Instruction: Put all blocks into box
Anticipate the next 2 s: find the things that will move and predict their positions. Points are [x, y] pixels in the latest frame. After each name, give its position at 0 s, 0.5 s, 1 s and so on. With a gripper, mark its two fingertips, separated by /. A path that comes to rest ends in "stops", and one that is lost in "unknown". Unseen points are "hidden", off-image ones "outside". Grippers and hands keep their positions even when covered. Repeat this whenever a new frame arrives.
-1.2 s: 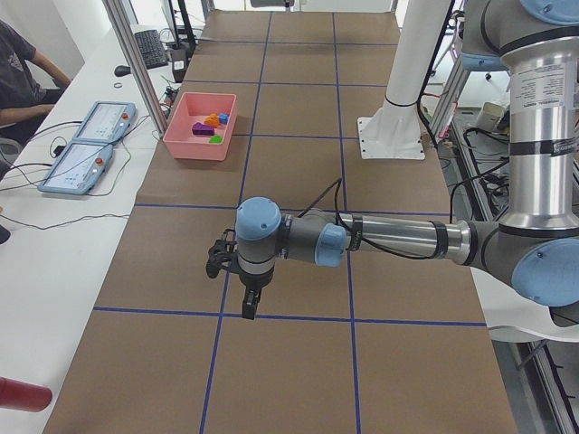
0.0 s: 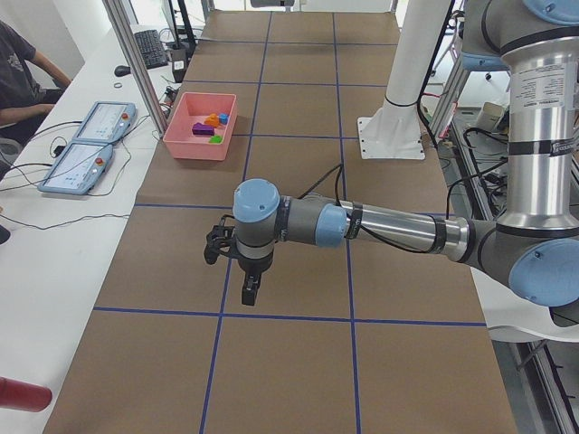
robot's left gripper: [251, 302]/[259, 270] [255, 314]/[262, 282] stops

